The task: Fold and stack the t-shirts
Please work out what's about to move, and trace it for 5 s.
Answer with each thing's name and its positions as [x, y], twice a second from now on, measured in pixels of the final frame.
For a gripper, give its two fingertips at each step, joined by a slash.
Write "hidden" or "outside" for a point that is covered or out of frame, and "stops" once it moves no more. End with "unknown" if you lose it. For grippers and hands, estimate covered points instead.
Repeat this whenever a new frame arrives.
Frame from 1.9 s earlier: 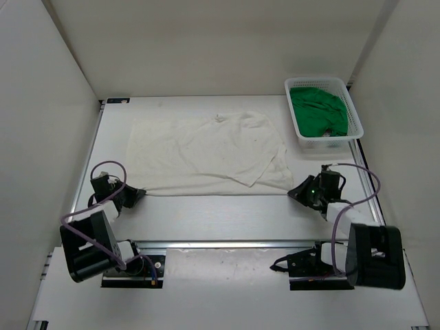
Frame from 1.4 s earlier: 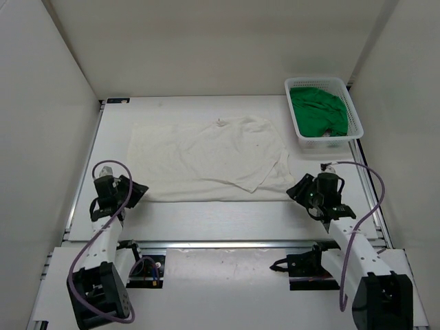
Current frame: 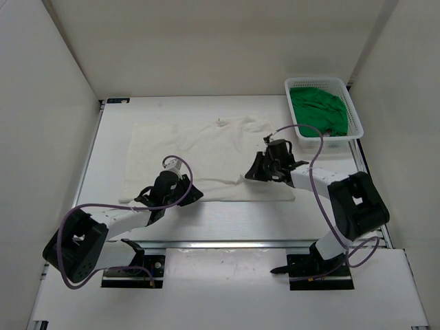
white t-shirt: [209, 161] [209, 161] [209, 162] [208, 175] [209, 179] [209, 179] [208, 181] [206, 186] stops
robot's left gripper: [199, 195]/[203, 194] [198, 193]/[202, 192] [203, 194]/[208, 193] [198, 217]/[202, 216] [202, 192]/[206, 191] [204, 200]/[208, 199] [204, 200]/[208, 199] [195, 196]/[199, 195] [187, 191]/[191, 189] stops
robot's right gripper: [245, 176]/[245, 176] [235, 160]/[237, 160] [245, 193]/[245, 193] [249, 213]/[250, 213] [255, 141]/[255, 141] [246, 131]/[253, 131] [247, 147]/[247, 147] [248, 191]/[252, 190] [247, 162]/[251, 162] [246, 159]/[251, 159] [243, 157]/[245, 158]

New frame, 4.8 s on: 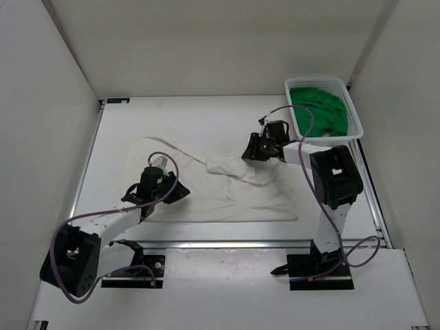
robot's left gripper: [185, 193]/[190, 191] [186, 193]/[190, 191] [180, 178]/[185, 175] [149, 155]/[153, 151] [133, 140]/[137, 135] [128, 134]/[134, 129] [131, 135]/[132, 134] [133, 139]/[133, 139] [127, 145]/[127, 145] [119, 158]/[119, 158] [120, 161]/[120, 161]
robot's right gripper: [243, 157]/[246, 157] [243, 155]/[246, 155] [244, 149]/[244, 149] [255, 120]/[255, 120] [264, 120]/[264, 120] [257, 115]/[257, 115] [257, 115]/[257, 115] [258, 122]/[258, 122] [260, 139]/[260, 139] [276, 164]/[276, 164] [282, 180]/[282, 180]

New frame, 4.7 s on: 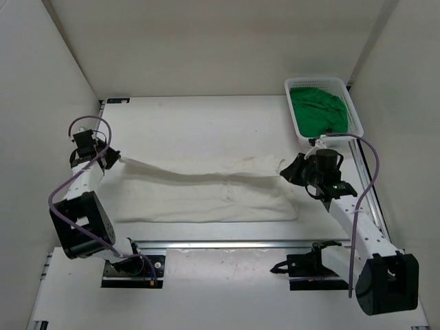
robot's left gripper: [119, 156]/[119, 156] [122, 172]/[122, 171] [117, 175]/[121, 168] [179, 163]/[184, 161] [193, 185]/[198, 183] [198, 190]/[202, 188] [198, 188]/[203, 187] [202, 181]/[207, 179] [225, 181]/[230, 180] [211, 178]/[216, 176] [200, 177]/[204, 175]
robot's right gripper: [280, 172]/[280, 172] [280, 189]/[280, 189] [280, 200]/[282, 201] [261, 189]/[261, 189] [244, 175]/[251, 175] [242, 180]/[243, 180] [233, 200]/[233, 199] [242, 188]/[244, 188] [280, 173]/[283, 175] [279, 167]/[279, 168] [283, 141]/[285, 142]

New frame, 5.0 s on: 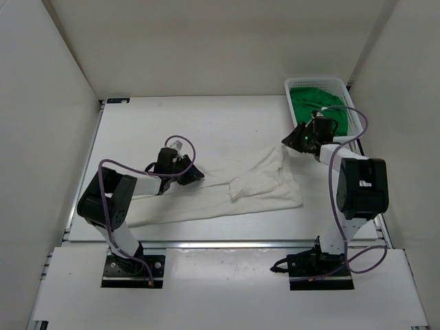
robot's left gripper: [200, 177]/[204, 175] [211, 181]/[216, 180] [209, 176]/[215, 174] [209, 179]/[214, 177] [212, 182]/[217, 181] [212, 181]/[217, 180] [210, 179]/[215, 178] [210, 181]/[215, 179] [207, 183]/[212, 181] [206, 184]/[211, 182] [201, 180]/[208, 179]
robot's right gripper: [283, 141]/[285, 142] [263, 166]/[263, 166] [246, 183]/[246, 183] [246, 212]/[246, 212] [264, 177]/[264, 177] [263, 185]/[263, 185] [269, 197]/[269, 197] [273, 170]/[273, 170] [275, 165]/[275, 165] [271, 203]/[271, 203] [262, 188]/[263, 188]

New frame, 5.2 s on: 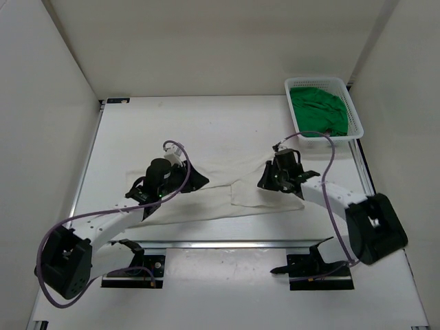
white t-shirt: [213, 190] [184, 169] [181, 158] [181, 158] [204, 162] [230, 166] [230, 166] [230, 166] [229, 179] [231, 159] [231, 151]
robot's left gripper: [202, 180]/[208, 179] [189, 181]/[195, 180] [186, 189]/[191, 189] [180, 181]/[183, 180] [181, 186]/[186, 185] [192, 201]/[201, 202] [197, 219]/[207, 221] [201, 227]/[207, 228] [199, 242]/[199, 242] [198, 186]/[199, 186] [205, 152]/[205, 152]
robot's right gripper: [258, 185]/[258, 185] [224, 145]/[224, 145] [210, 150]/[215, 149] [194, 190]/[200, 189] [200, 184]/[200, 184] [257, 177]/[261, 178] [263, 218]/[268, 219] [262, 227]/[263, 228] [257, 247]/[257, 247] [262, 177]/[262, 177] [260, 153]/[260, 153]

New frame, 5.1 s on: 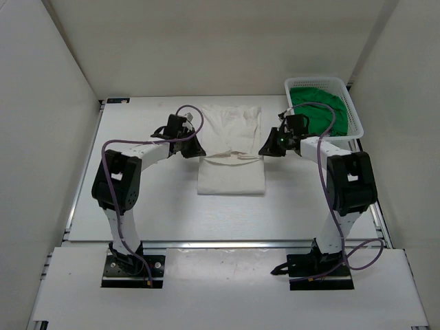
white t-shirt: [231, 151] [231, 151] [231, 151] [231, 151] [231, 151] [232, 152] [232, 153] [225, 181] [225, 166] [225, 154] [225, 147]
robot's left gripper: [204, 153]/[204, 153] [199, 147]/[205, 145] [211, 186]/[215, 185] [208, 186]/[213, 185] [193, 195]/[201, 193] [195, 194]/[204, 192] [203, 193]/[204, 193] [192, 229]/[193, 229] [191, 163]/[192, 162] [192, 138]/[193, 137] [181, 130]/[186, 126]
robot's right gripper: [259, 152]/[259, 152] [260, 147]/[262, 148] [233, 168]/[233, 168] [241, 139]/[241, 139] [259, 188]/[259, 188] [265, 188]/[269, 190] [260, 194]/[260, 194] [257, 230]/[257, 230] [263, 168]/[263, 168] [255, 133]/[255, 133] [258, 122]/[260, 123]

